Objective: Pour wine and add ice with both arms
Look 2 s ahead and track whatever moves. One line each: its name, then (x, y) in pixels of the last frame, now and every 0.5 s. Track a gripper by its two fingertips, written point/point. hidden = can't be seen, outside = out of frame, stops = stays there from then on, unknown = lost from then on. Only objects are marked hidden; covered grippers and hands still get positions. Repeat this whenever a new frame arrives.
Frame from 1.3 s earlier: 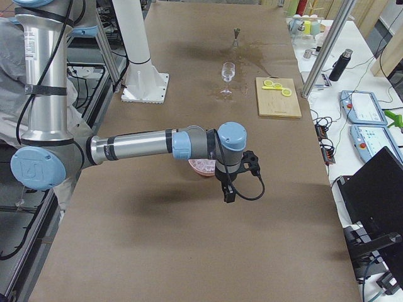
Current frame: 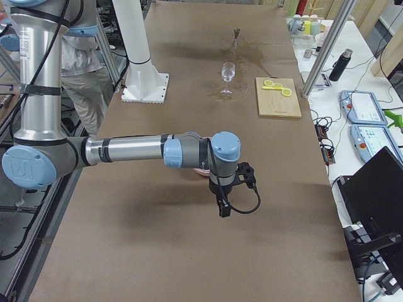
robot's right gripper: (215, 193)/(222, 215) (216, 190)/(223, 211) (215, 186)/(221, 207) stops

